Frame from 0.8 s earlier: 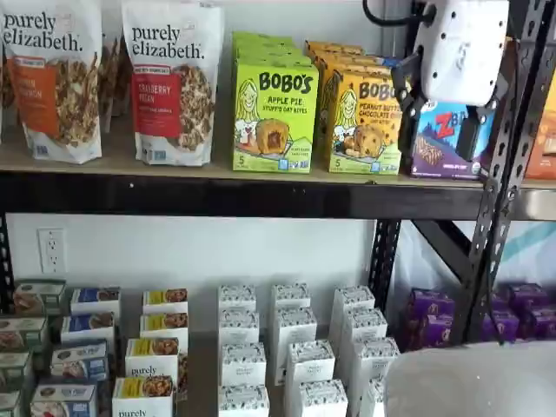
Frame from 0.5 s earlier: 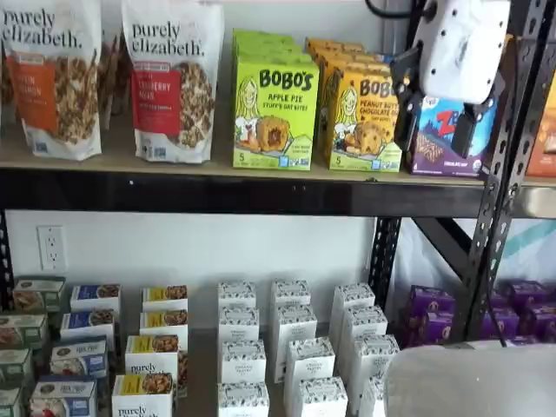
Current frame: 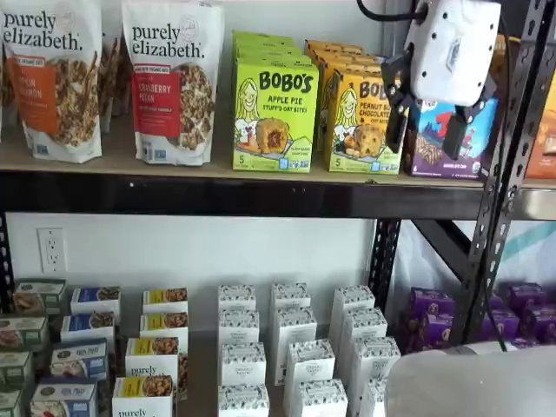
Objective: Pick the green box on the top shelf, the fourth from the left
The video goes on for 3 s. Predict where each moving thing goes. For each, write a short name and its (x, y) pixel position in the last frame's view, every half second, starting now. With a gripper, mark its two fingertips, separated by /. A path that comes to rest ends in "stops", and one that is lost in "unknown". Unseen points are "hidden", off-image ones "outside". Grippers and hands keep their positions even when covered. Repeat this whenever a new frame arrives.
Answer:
white robot gripper with black fingers: (394, 151)/(452, 157) (373, 139)/(429, 146) (352, 130)/(408, 137) (337, 120)/(391, 128) (326, 104)/(378, 113) (315, 90)/(365, 100) (306, 82)/(355, 92)

